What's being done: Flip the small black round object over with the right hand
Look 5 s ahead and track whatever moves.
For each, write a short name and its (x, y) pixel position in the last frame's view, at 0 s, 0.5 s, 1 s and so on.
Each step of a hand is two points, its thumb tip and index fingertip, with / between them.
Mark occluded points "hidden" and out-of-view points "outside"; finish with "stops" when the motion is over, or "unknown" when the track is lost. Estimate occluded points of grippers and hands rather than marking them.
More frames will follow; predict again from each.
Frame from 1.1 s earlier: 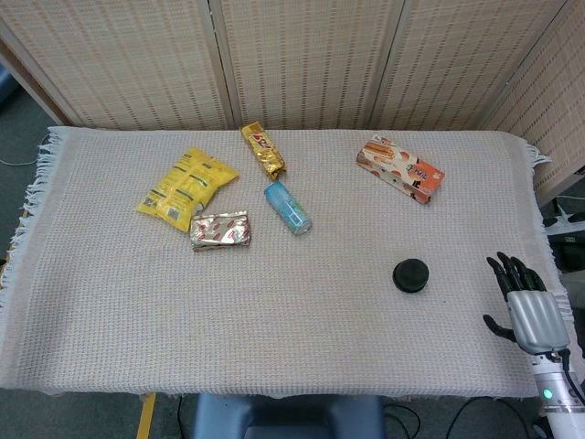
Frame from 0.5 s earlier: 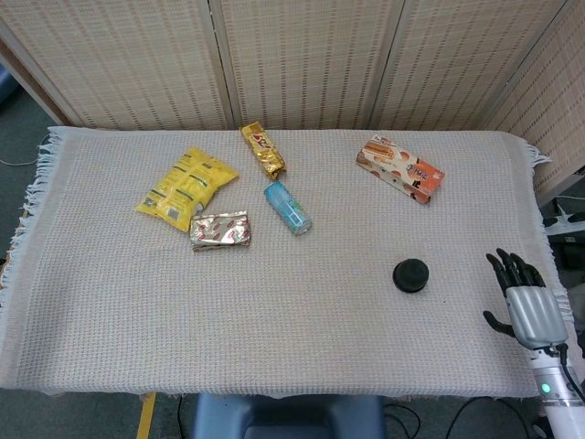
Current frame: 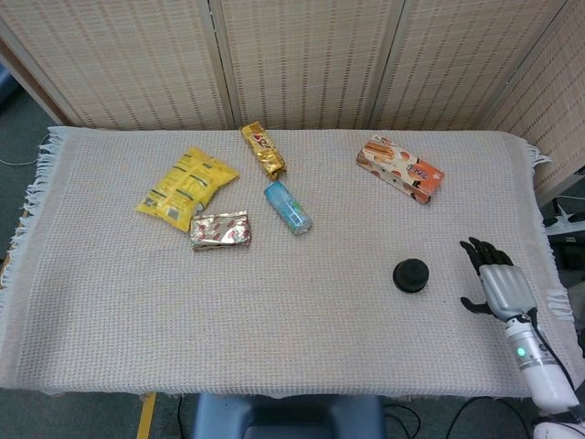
black dice cup cover: (411, 275) (411, 275) (411, 275) (413, 275) (415, 274) (416, 264) (416, 252) (459, 256) (430, 241) (415, 255) (420, 268)
black round base with dice: (409, 276) (409, 276) (409, 276) (411, 276) (415, 275) (414, 264) (415, 252) (458, 257) (429, 242) (414, 256) (419, 269)
right robot hand: (462, 298)/(461, 241) (433, 292)/(429, 239) (416, 293)/(408, 245) (408, 294)/(400, 252) (413, 292)/(406, 256) (412, 283)/(406, 247) (411, 272)/(406, 235) (453, 275)/(449, 238) (422, 260)/(421, 227) (409, 273)/(408, 238) (416, 286)/(411, 252)

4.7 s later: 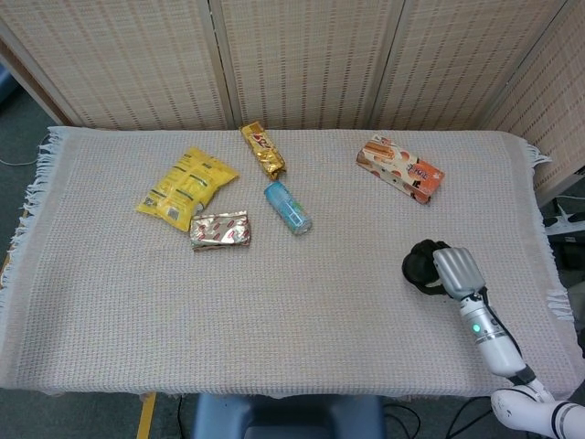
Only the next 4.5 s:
black dice cup cover: (422, 266) (419, 269) (417, 273) (417, 275) (418, 274) (418, 274) (418, 275) (415, 273) (436, 279) (460, 296)
black round base with dice: (420, 267) (417, 270) (415, 274) (416, 276) (416, 275) (416, 275) (416, 276) (413, 275) stops
right robot hand: (417, 284)/(412, 251) (416, 286)/(410, 253) (417, 290)/(408, 255) (418, 293)/(408, 249) (419, 292)/(409, 246) (422, 291)/(413, 244) (423, 290)/(414, 252) (420, 289)/(412, 255) (440, 294)/(434, 261) (464, 308)/(457, 276)

